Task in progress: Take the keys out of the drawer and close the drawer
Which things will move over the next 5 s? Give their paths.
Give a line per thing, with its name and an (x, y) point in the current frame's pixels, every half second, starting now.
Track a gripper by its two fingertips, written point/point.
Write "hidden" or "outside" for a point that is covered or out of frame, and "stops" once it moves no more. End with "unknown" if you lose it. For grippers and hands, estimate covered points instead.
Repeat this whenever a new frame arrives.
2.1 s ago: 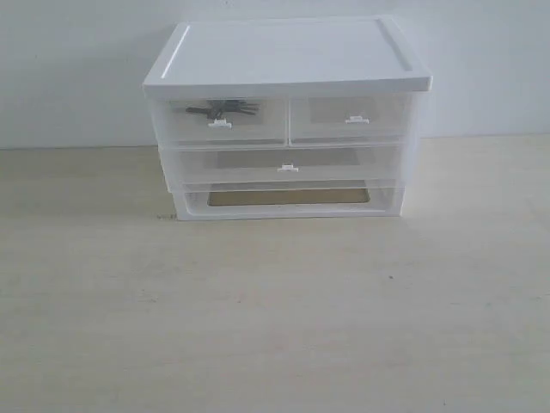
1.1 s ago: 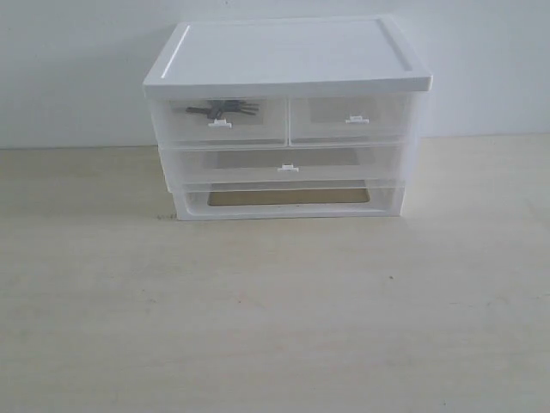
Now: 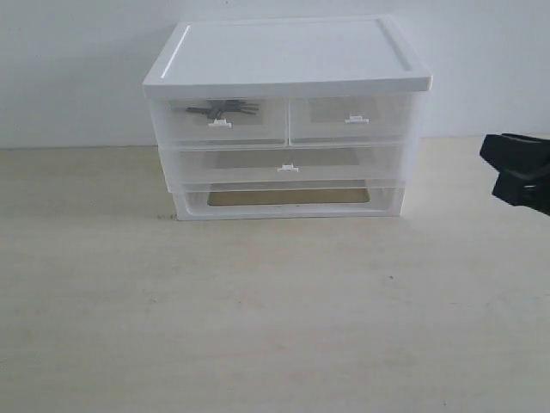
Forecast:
robot's left gripper: outside outside outside (95, 150)/(98, 151) (127, 169)/(129, 170) (139, 142)/(162, 164) (207, 109)/(230, 160) (229, 103)/(246, 150) (235, 109)/(242, 126) (237, 115)/(238, 120) (236, 117)/(237, 121)
robot's right gripper: (480, 148)/(493, 147) (410, 127)/(419, 126) (344, 133)/(353, 130) (365, 136)/(375, 134) (360, 130)/(371, 127) stops

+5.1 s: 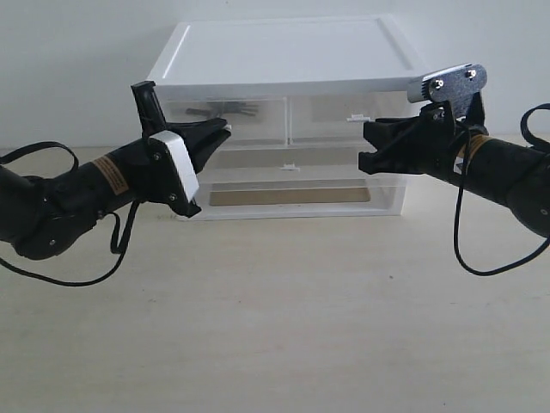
bunch of keys with blue fob: (223, 108) (222, 121) (222, 132) (221, 135) stops
small clear plastic drawer: (220, 121) (217, 134) (220, 142) (218, 145) (215, 147) stops
robot's left gripper: (238, 117)/(239, 122) (231, 142)/(232, 147) (241, 157)/(242, 161) (234, 165)/(235, 169) (227, 135)/(253, 206) (234, 170)/(254, 239) (246, 209)/(249, 220) (82, 65)/(87, 69) outside outside outside

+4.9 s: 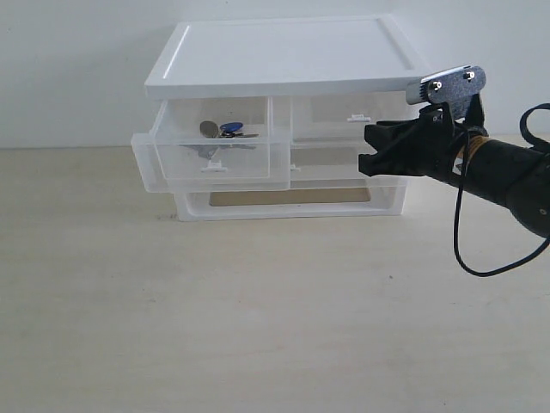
robot's right gripper: (363, 134)/(374, 130) (364, 134)/(374, 131) (364, 134)/(374, 131) (364, 135)/(374, 131) (364, 135)/(374, 131) (364, 135)/(374, 131) (364, 134)/(375, 133) (347, 159)/(356, 158) (289, 62)/(306, 58) outside (199, 66)/(233, 33)

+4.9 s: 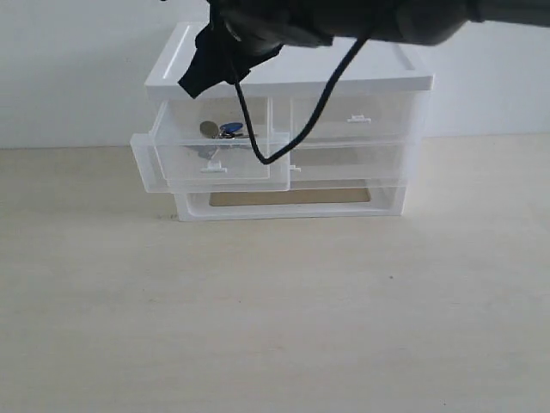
bunch of keys with blue fob: (220, 139) (220, 139) (220, 140) (219, 141) (219, 140) (219, 140) (218, 140) (217, 149) (218, 152) (222, 161) (223, 163)
small clear plastic drawer: (214, 148) (214, 148) (213, 149) (212, 151) (211, 151) (211, 151) (209, 149) (206, 159) (207, 162) (212, 171) (213, 173)
white plastic drawer cabinet: (288, 118) (288, 118) (288, 118) (288, 118) (288, 118) (288, 118) (288, 118) (291, 123) (293, 126) (297, 132) (297, 132)
robot's right gripper: (220, 56)/(253, 21) (182, 91)/(218, 67) (198, 146)/(227, 124) (200, 147)/(228, 125) (168, 122)/(193, 96) (193, 179)/(207, 145) (197, 161)/(199, 156) (188, 163)/(190, 158) (198, 172)/(199, 168) (203, 192)/(204, 188) (204, 196)/(205, 192)

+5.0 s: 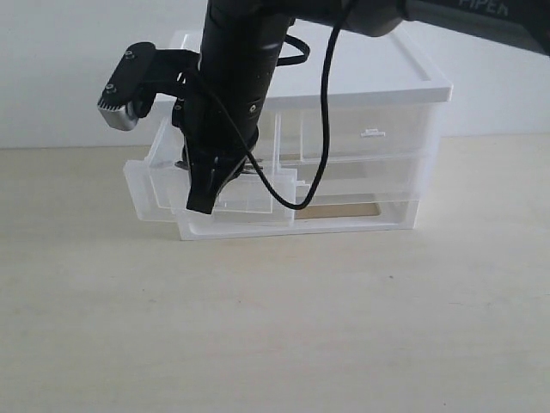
small clear plastic drawer: (213, 173) (217, 176) (217, 176) (209, 169) (207, 163) stops
white plastic drawer cabinet: (297, 132) (297, 132) (297, 132) (293, 126) (291, 123) stops
robot's right gripper: (204, 196)/(205, 192) (199, 204)/(212, 167) (201, 115)/(201, 115) (223, 100)/(223, 99) (249, 88)/(249, 87) (252, 85)/(253, 85) (245, 97)/(245, 97) (181, 140)/(212, 110) (183, 143)/(214, 116) (187, 165)/(216, 139) (196, 167)/(224, 140)

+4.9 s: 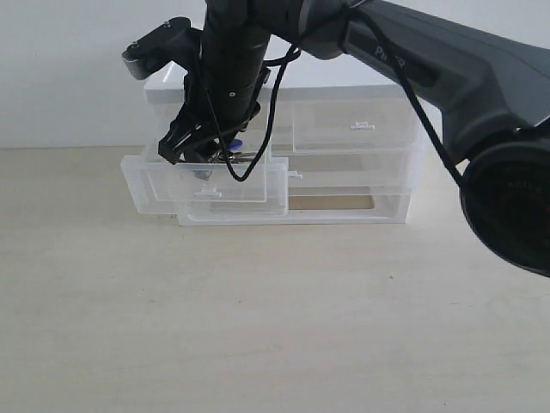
bunch of keys with blue fob: (217, 157) (219, 160) (220, 163) (221, 166) (223, 157) (223, 152) (223, 132) (227, 151) (229, 162) (232, 159) (235, 157)
robot's right gripper: (193, 168)/(221, 141) (201, 166)/(227, 140) (219, 141)/(220, 140) (198, 154)/(225, 123) (216, 153)/(222, 145) (217, 146)/(222, 137) (207, 105)/(207, 104) (192, 101)/(204, 88) (204, 168)/(234, 138) (221, 154)/(224, 149) (225, 142)/(225, 142)

